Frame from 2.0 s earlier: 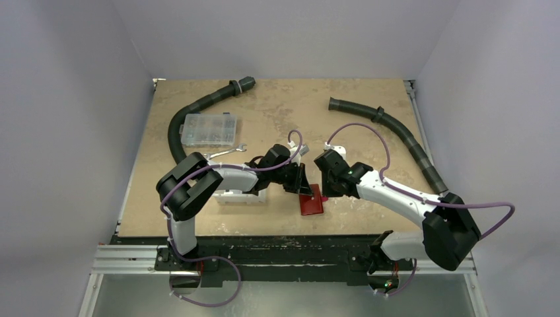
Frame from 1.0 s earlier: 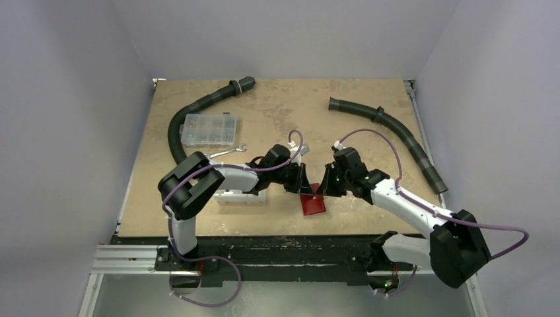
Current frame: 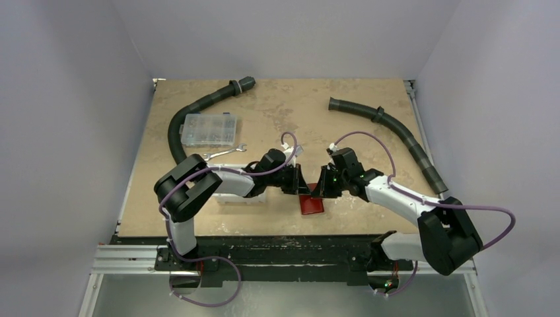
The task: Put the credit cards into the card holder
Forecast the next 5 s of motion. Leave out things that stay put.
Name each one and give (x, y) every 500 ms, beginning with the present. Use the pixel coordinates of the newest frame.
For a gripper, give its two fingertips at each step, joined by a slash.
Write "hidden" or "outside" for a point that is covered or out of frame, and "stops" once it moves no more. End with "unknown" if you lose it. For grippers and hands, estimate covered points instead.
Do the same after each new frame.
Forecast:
robot's left gripper: (310, 192)/(311, 192) (307, 186)/(307, 186) (306, 191)/(307, 191) (306, 191)/(307, 191) (306, 191)/(307, 191) (306, 192)/(307, 192) (305, 191)/(306, 191) (297, 178)/(302, 179) (293, 200)/(297, 202) (297, 203)/(299, 204) (297, 203)/(299, 204)
robot's right gripper: (312, 195)/(312, 195) (312, 194)/(312, 194) (311, 195)/(311, 195) (309, 197)/(309, 197) (308, 197)/(308, 197) (307, 197)/(307, 197) (301, 199)/(301, 199) (303, 186)/(306, 186) (309, 177)/(324, 181) (311, 202)/(323, 204) (314, 196)/(320, 197)

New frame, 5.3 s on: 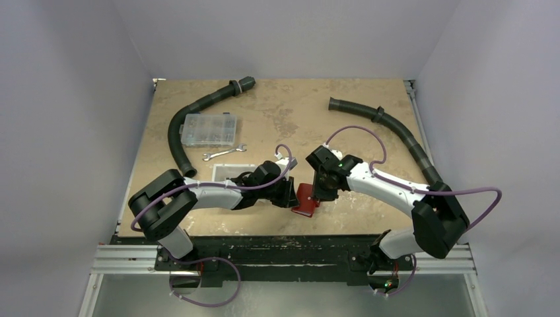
robot's left gripper: (297, 203)/(299, 204) (297, 203)/(299, 204) (297, 203)/(299, 204) (298, 204)/(300, 205) (296, 189)/(298, 190) (303, 187)/(304, 188) (303, 188)/(304, 188) (303, 187)/(303, 187) (298, 187)/(298, 188) stops
robot's right gripper: (315, 198)/(321, 199) (319, 200)/(319, 200) (314, 196)/(314, 196) (310, 194)/(310, 194) (309, 193)/(309, 193) (307, 192)/(307, 192) (305, 192)/(305, 192) (305, 192)/(305, 192) (300, 190)/(301, 190) stops

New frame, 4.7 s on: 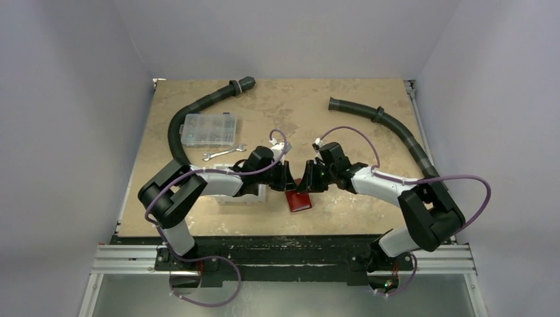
robot's left gripper: (297, 187)/(297, 188) (297, 187)/(297, 188) (297, 187)/(298, 188) (297, 188)/(298, 188) (297, 188)/(298, 188) (296, 188)/(297, 188) (285, 181)/(289, 183) (282, 200)/(284, 201) stops

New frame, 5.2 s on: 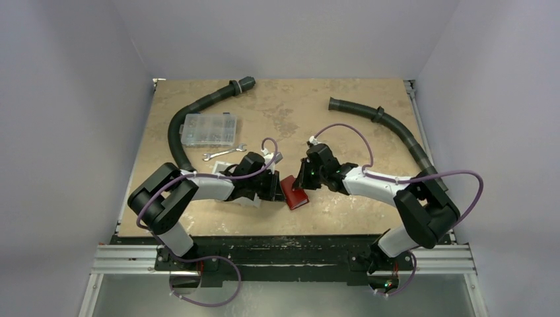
robot's right gripper: (295, 187)/(295, 187) (292, 190)/(292, 190) (291, 190)/(291, 190) (292, 191)/(292, 191) (293, 190)/(293, 190) (293, 189)/(293, 189) (293, 186)/(293, 186) (290, 186)/(290, 186) (290, 189)/(290, 189) (285, 194)/(285, 194) (283, 194)/(288, 195)

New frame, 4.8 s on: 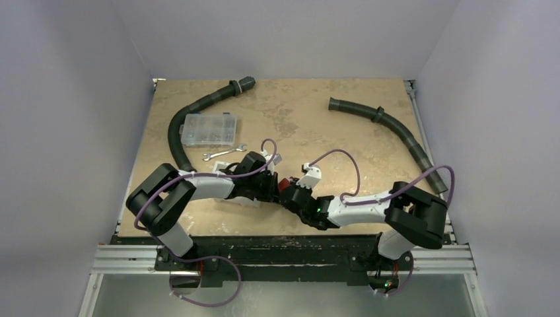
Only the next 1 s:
robot's left gripper: (282, 201)/(283, 201) (287, 168)/(293, 169) (187, 79)/(207, 89)
robot's right gripper: (283, 196)/(283, 196) (296, 147)/(320, 148) (398, 81)/(431, 82)

